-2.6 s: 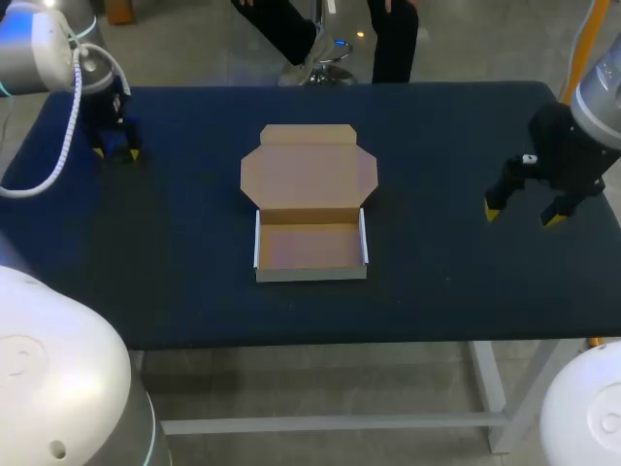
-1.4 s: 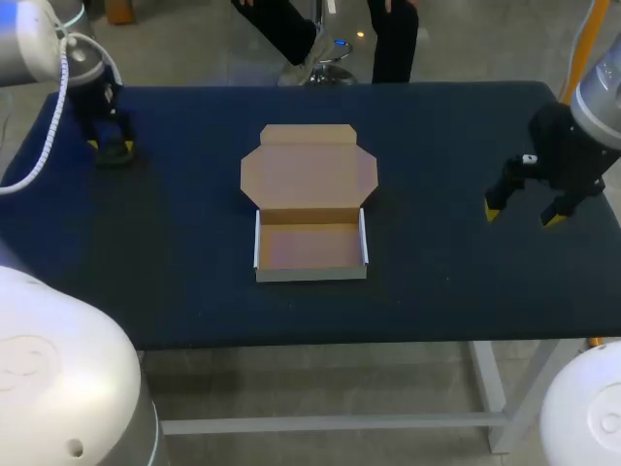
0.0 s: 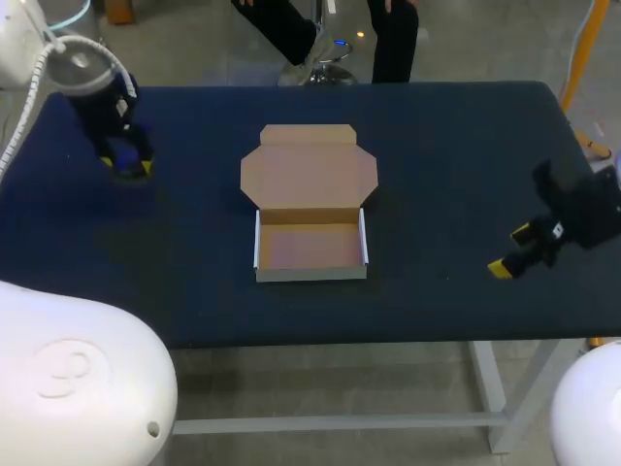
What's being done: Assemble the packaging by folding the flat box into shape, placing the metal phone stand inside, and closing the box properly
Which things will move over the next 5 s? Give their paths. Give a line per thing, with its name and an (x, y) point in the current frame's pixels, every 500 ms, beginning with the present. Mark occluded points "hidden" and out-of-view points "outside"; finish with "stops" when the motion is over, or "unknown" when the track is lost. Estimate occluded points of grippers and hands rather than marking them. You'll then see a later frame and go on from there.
dark metal phone stand: (128, 164) (142, 175) (156, 183) (167, 190) (196, 194) (227, 208) (259, 221) (283, 229) (301, 237) (304, 243) (306, 245)
robot's left gripper: (130, 161) (143, 172) (157, 181) (167, 188) (198, 190) (230, 206) (262, 217) (287, 224) (304, 228) (306, 236) (308, 240)
robot's right gripper: (512, 251) (511, 252) (499, 255) (485, 256) stops

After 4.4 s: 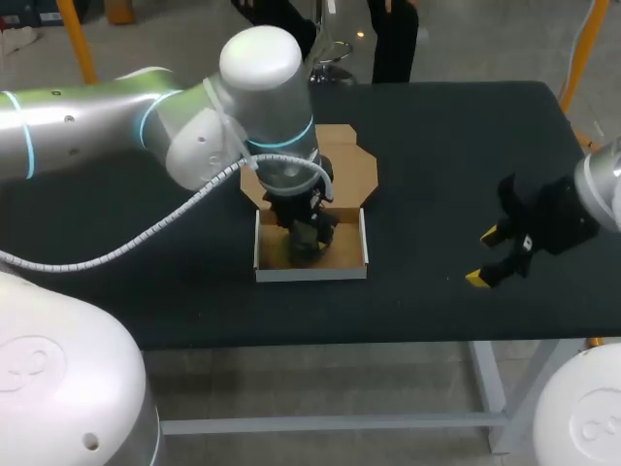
cardboard box: (310, 203) (310, 203) (310, 203) (310, 203) (310, 203) (310, 203) (310, 203) (310, 203) (308, 209) (309, 219) (310, 226)
dark metal phone stand: (304, 243) (306, 245) (307, 246) (307, 246) (308, 246) (308, 246) (308, 246) (309, 248) (310, 253) (311, 264) (312, 272)
robot's left gripper: (306, 235) (308, 240) (305, 238) (306, 235) (306, 233) (305, 234) (305, 243) (306, 255) (310, 271) (312, 288) (314, 296)

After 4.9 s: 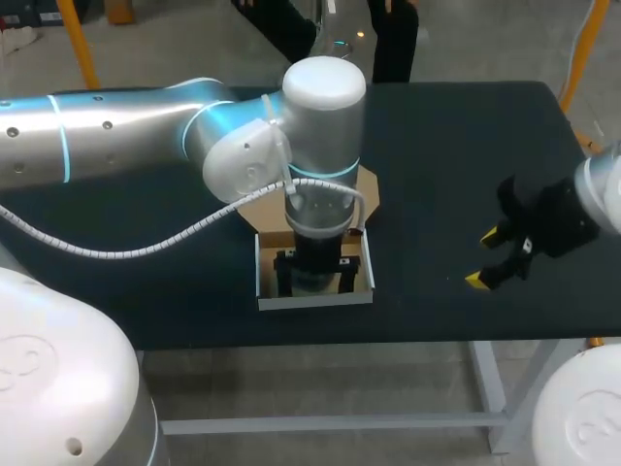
robot's left gripper: (314, 296) (317, 287) (310, 265) (276, 238) (242, 216) (224, 202) (217, 200) (217, 201) (212, 194) (214, 190) (227, 192)
robot's right gripper: (484, 259) (484, 259) (484, 259) (484, 259) (484, 259) (484, 259) (484, 259) (484, 259) (476, 252) (471, 225) (462, 210)

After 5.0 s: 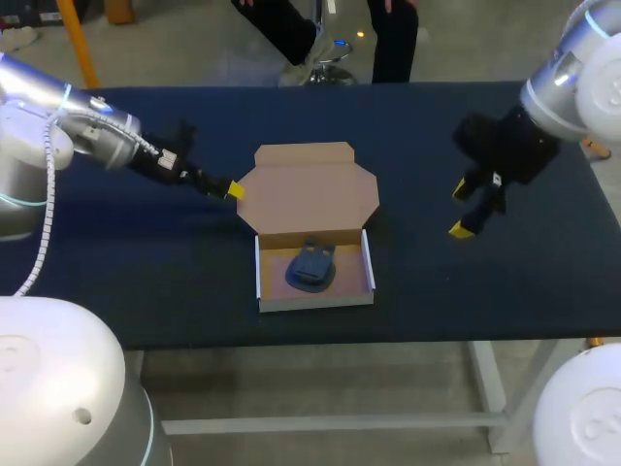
robot's left gripper: (227, 192) (239, 194) (256, 194) (260, 193) (262, 193) (265, 193) (269, 190) (269, 191) (270, 191) (268, 189) (264, 193)
robot's right gripper: (462, 210) (446, 196) (437, 187) (432, 186) (431, 188) (433, 190) (436, 190) (437, 190) (433, 184) (418, 175) (409, 173)

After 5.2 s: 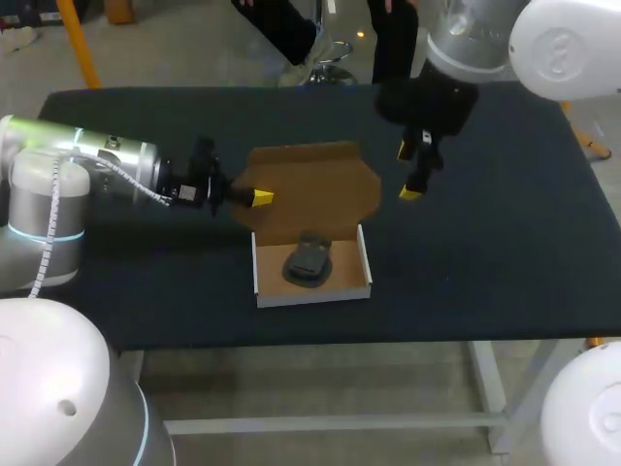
cardboard box: (308, 224) (308, 228) (309, 231) (310, 233) (310, 233) (310, 233) (310, 233) (310, 233) (310, 238) stops
robot's right gripper: (407, 171) (404, 167) (399, 165) (388, 151) (354, 134) (327, 127) (315, 136) (310, 149) (312, 160) (312, 167) (310, 171)

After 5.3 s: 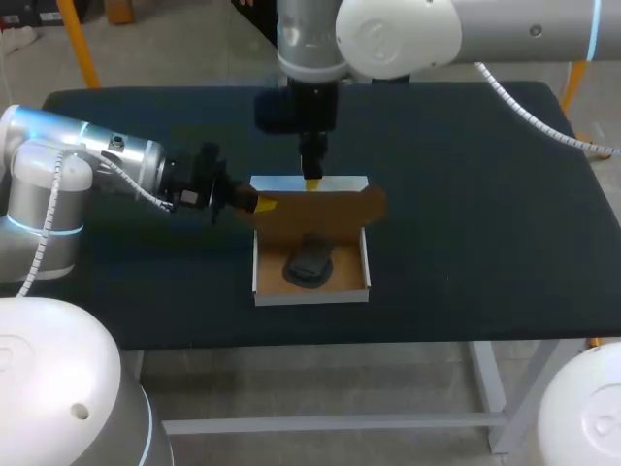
cardboard box: (310, 239) (310, 239) (310, 239) (310, 238) (310, 239) (310, 239) (310, 240) (310, 244) (310, 249) (310, 255) (310, 259)
robot's left gripper: (268, 201) (267, 201) (268, 200) (267, 201) (268, 200) (268, 200) (268, 200) (268, 203) (266, 213) (266, 218) (267, 223)
robot's right gripper: (310, 172) (309, 176) (309, 180) (308, 181) (310, 162) (334, 136) (338, 137) (353, 142) (359, 145) (369, 152) (375, 156)

